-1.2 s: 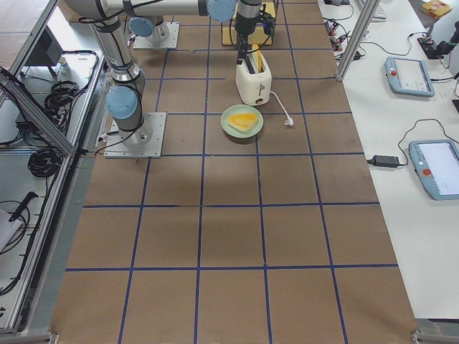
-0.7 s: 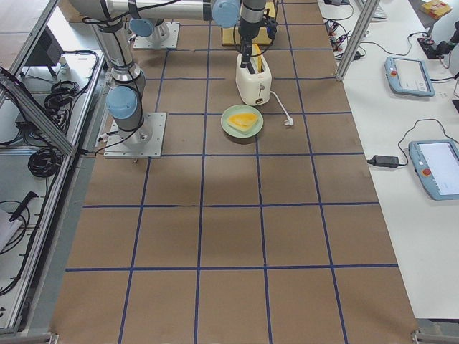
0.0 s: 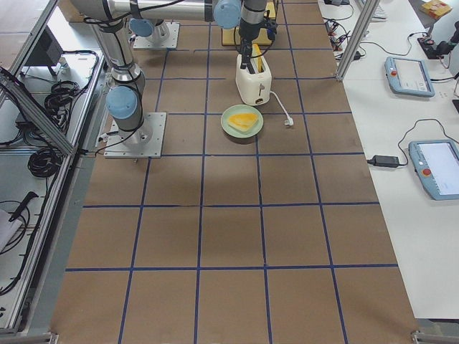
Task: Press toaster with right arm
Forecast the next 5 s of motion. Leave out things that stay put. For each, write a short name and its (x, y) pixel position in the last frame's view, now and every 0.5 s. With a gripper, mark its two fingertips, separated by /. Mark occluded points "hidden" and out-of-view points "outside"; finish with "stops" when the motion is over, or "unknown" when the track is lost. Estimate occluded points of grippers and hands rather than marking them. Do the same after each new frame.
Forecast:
black robot gripper: (243, 69)/(244, 67) (245, 69)/(246, 68) (247, 70)/(249, 69) (251, 71)/(254, 70) (257, 71)/(260, 71) (260, 76)/(262, 76) (261, 84)/(263, 84) (267, 90)/(269, 90) (266, 89)/(268, 89) stops

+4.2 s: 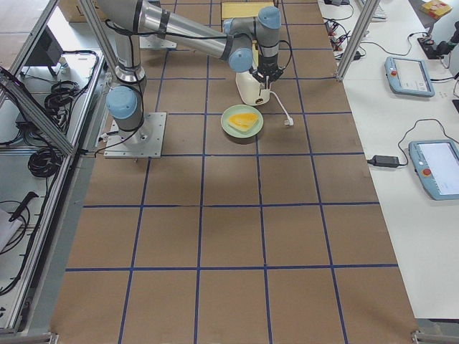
black robot gripper: (265, 89)/(268, 89) (264, 90)/(266, 90) (263, 92)/(265, 92) (262, 94)/(264, 94) (261, 96)/(263, 96) (261, 92)/(263, 92) (261, 80)/(263, 80) (260, 68)/(263, 68) (254, 59)/(257, 59) (251, 55)/(253, 56) (251, 57)/(252, 57)

